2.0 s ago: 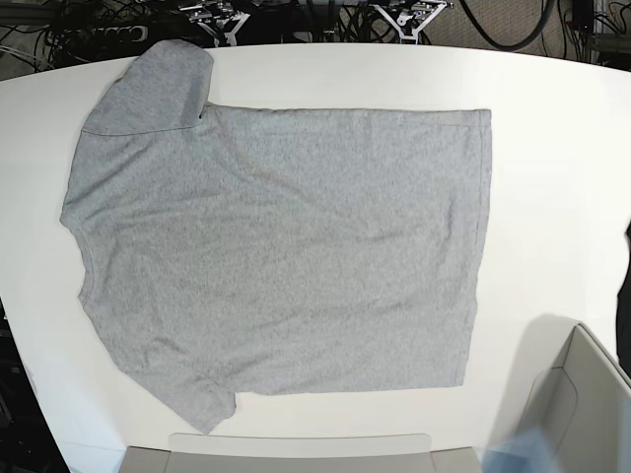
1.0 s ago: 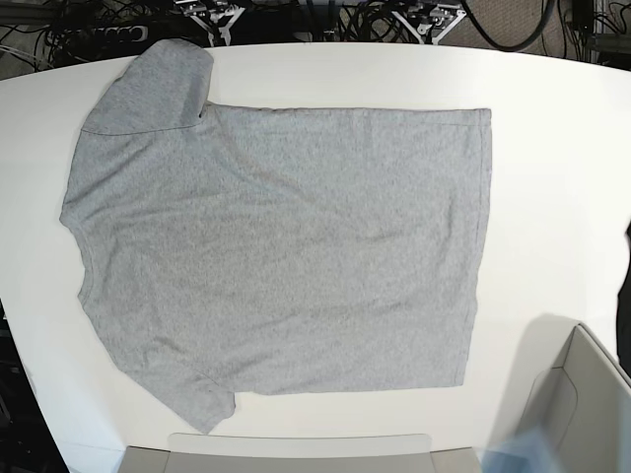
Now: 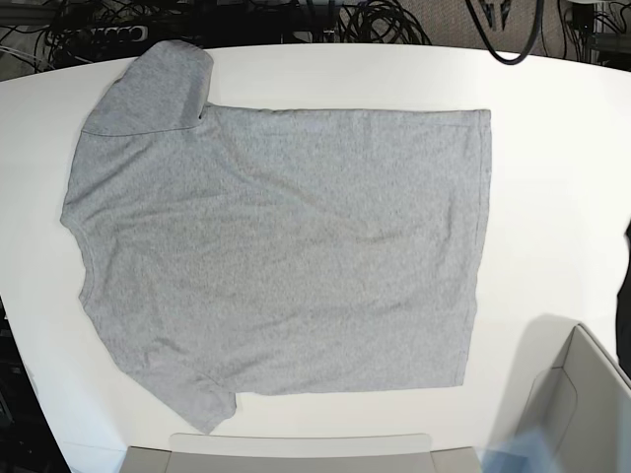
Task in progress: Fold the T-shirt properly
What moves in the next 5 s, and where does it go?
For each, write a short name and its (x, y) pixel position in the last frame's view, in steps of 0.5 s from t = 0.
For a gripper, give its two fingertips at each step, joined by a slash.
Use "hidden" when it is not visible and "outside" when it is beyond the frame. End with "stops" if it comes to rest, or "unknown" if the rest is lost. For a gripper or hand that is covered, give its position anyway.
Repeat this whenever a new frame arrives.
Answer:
robot's left gripper: (486, 14)/(478, 14) (493, 45)/(478, 45) (489, 49)/(474, 49) (488, 48)/(473, 48) (488, 49)/(473, 49) (487, 57)/(473, 57) (516, 108)/(504, 109) (520, 141)/(504, 139) (487, 130)/(472, 129) (467, 122)/(452, 120) (443, 117)/(429, 114)
robot's right gripper: outside (142, 29)/(137, 29) (101, 55)/(86, 48) (114, 81)/(102, 71) (117, 87)/(106, 76) (112, 95)/(102, 84) (130, 103)/(120, 92) (130, 102)/(120, 91) (131, 102)/(120, 91) (136, 101)/(125, 90) (149, 104)/(136, 95)

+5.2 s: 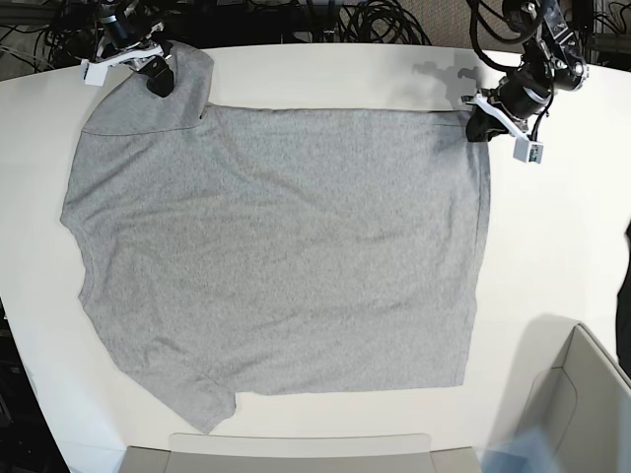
grey T-shirt: (272, 244) (281, 243) (289, 241) (296, 241) (296, 252) (297, 262) (296, 269) (295, 273) stops
robot's left gripper: (438, 114)/(435, 113) (480, 92)/(478, 92) (484, 96)/(482, 95) (498, 144)/(496, 144) (504, 188)/(502, 188) (490, 213)/(488, 213) (489, 223)/(487, 223) (486, 232)/(485, 232) (491, 237)/(483, 238) (509, 253)/(494, 253) (509, 222)/(494, 221)
robot's right gripper: (147, 98)/(141, 95) (123, 94)/(123, 93) (93, 116)/(93, 116) (100, 170)/(99, 170) (114, 201)/(113, 201) (126, 229)/(126, 229) (122, 243)/(121, 243) (124, 264)/(123, 263) (126, 283)/(122, 282) (116, 302)/(104, 298) (82, 275)/(67, 269)

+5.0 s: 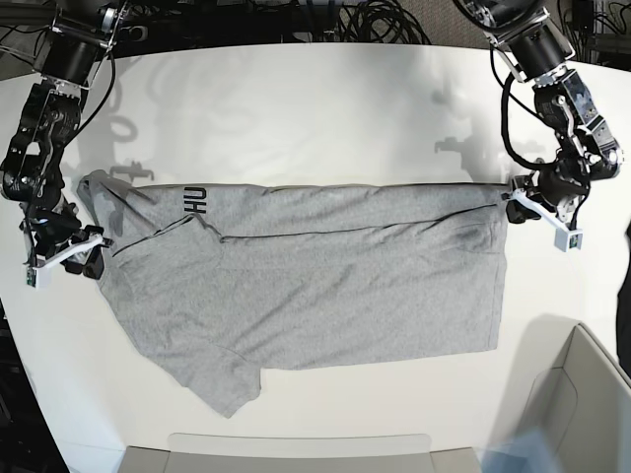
grey T-shirt: (294, 276) (294, 276) (294, 276) (294, 276) (294, 276) (292, 264) (294, 236) (306, 207) (313, 190) stops
robot's left gripper: (509, 222)/(494, 221) (510, 204)/(494, 203) (510, 203)/(495, 201) (500, 200)/(479, 198) (486, 206)/(469, 205) (480, 192)/(477, 192) (495, 138)/(493, 138) (512, 98)/(510, 97) (535, 119)/(516, 111) (559, 185)/(539, 179) (557, 188)/(537, 181)
robot's right gripper: (82, 275)/(67, 269) (79, 218)/(63, 208) (97, 200)/(82, 191) (103, 206)/(89, 196) (101, 207)/(88, 198) (85, 190)/(83, 189) (78, 154)/(76, 154) (87, 128)/(86, 128) (77, 142)/(58, 139) (79, 245)/(57, 243) (161, 279)/(142, 278)

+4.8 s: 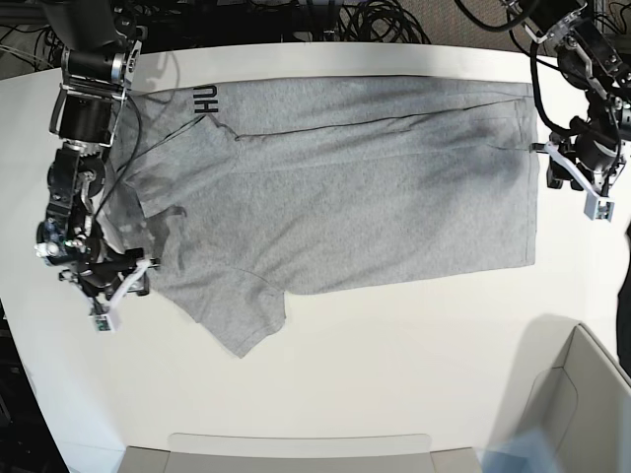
robot's left gripper: (558, 188)/(538, 181) (557, 188)/(537, 181) (557, 187)/(537, 181) (552, 186)/(532, 180) (552, 186)/(532, 180) (550, 185)/(530, 179) (538, 265)/(515, 260) (522, 254)/(502, 254) (510, 257)/(491, 257) (498, 250)/(496, 250) (504, 253)/(503, 253)
robot's right gripper: (128, 288)/(108, 287) (158, 258)/(139, 256) (149, 219)/(129, 218) (152, 319)/(133, 315) (171, 308)/(153, 305) (214, 304)/(197, 303) (213, 304)/(195, 303) (213, 304)/(195, 303) (213, 304)/(195, 303) (204, 314)/(202, 314) (200, 339)/(199, 339)

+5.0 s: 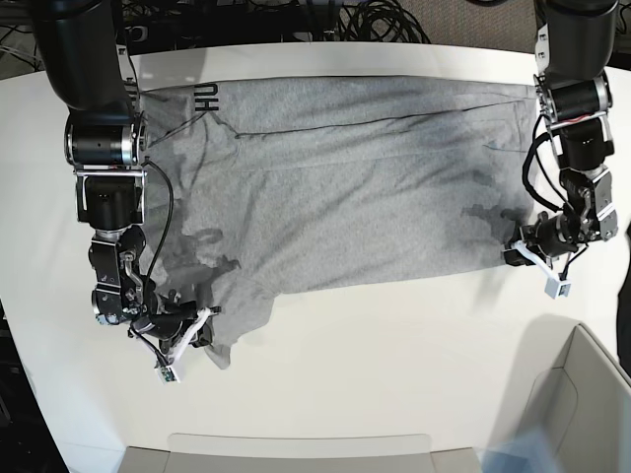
grey T-shirt: (315, 187) (317, 188) (316, 181) (315, 171) (313, 160) (311, 151) stops
robot's left gripper: (504, 253)/(503, 253) (517, 252)/(515, 252) (524, 247)/(522, 246) (533, 203)/(531, 202) (541, 191)/(539, 190) (531, 163)/(529, 162) (528, 137)/(526, 136) (548, 145)/(527, 138) (547, 124)/(524, 120) (535, 126)/(513, 123) (501, 116)/(498, 115)
robot's right gripper: (200, 339)/(199, 339) (201, 335)/(199, 336) (172, 321)/(170, 321) (155, 293)/(154, 294) (146, 257)/(144, 257) (126, 232)/(124, 232) (134, 189)/(133, 189) (145, 178)/(131, 181) (148, 175)/(128, 180) stops

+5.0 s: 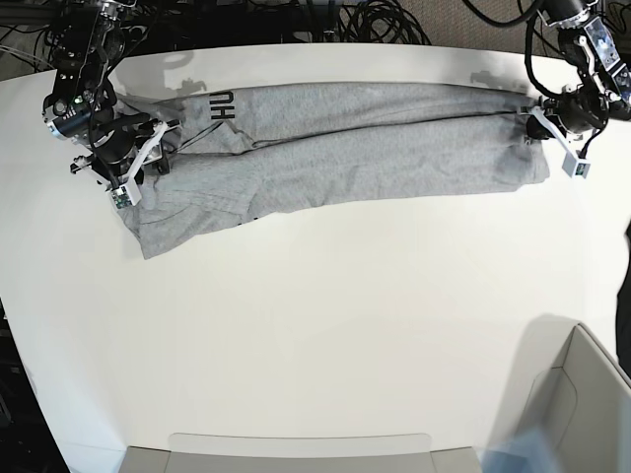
grey T-shirt: (314, 151) (334, 154) (360, 154) (347, 156) (326, 156) (319, 156) stops
robot's left gripper: (501, 116)/(498, 115) (566, 131)/(564, 130) (582, 182)/(579, 181) (506, 174)/(503, 173) (421, 160)/(417, 158) (390, 138)/(387, 135) (390, 147)/(373, 133) (428, 152)/(420, 148) (438, 140)/(431, 136) stops
robot's right gripper: (149, 174)/(129, 178) (150, 174)/(130, 178) (150, 173)/(130, 178) (166, 176)/(146, 182) (168, 176)/(148, 182) (169, 176)/(148, 182) (172, 175)/(152, 181) (174, 183)/(153, 189) (201, 189)/(182, 195) (177, 172)/(163, 172) (197, 171)/(185, 170)

